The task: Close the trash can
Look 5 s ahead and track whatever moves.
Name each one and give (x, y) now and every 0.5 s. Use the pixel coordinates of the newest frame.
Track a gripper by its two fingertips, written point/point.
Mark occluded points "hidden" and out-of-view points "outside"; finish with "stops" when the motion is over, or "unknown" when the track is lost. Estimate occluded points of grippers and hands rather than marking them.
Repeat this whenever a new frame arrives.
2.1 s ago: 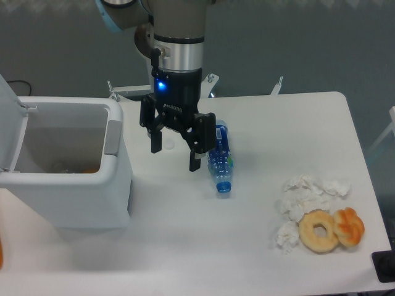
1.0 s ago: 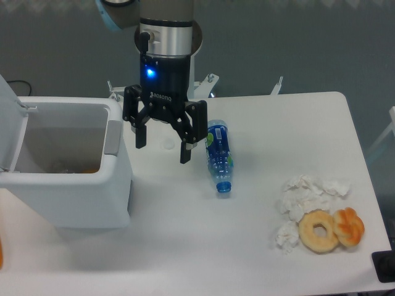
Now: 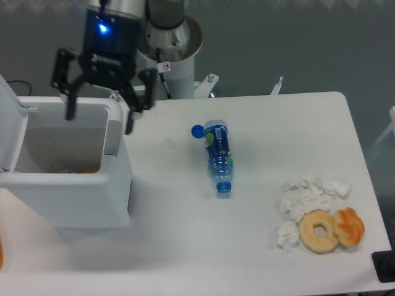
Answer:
white trash can lid: (6, 120) (6, 120) (6, 120) (6, 120) (6, 120) (6, 120) (6, 120) (6, 120) (6, 117) (9, 114) (20, 117)
gripper: (126, 134)/(71, 120) (63, 105)/(4, 81) outside outside outside outside outside outside outside outside outside

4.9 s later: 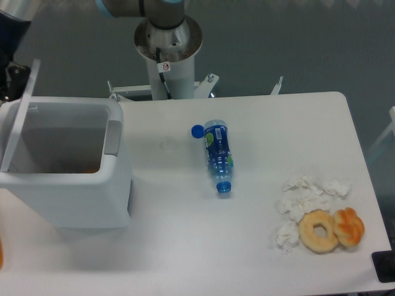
white trash can lid: (17, 116) (32, 123) (41, 128) (45, 131) (48, 134) (49, 134) (50, 135) stops
gripper: outside (20, 126)/outside (50, 136)/(3, 113) (68, 141)/(19, 120) (77, 145)/(29, 124) (81, 146)/(33, 125) (82, 147)/(36, 127) (85, 148)/(39, 128) (87, 150)/(43, 129) stops

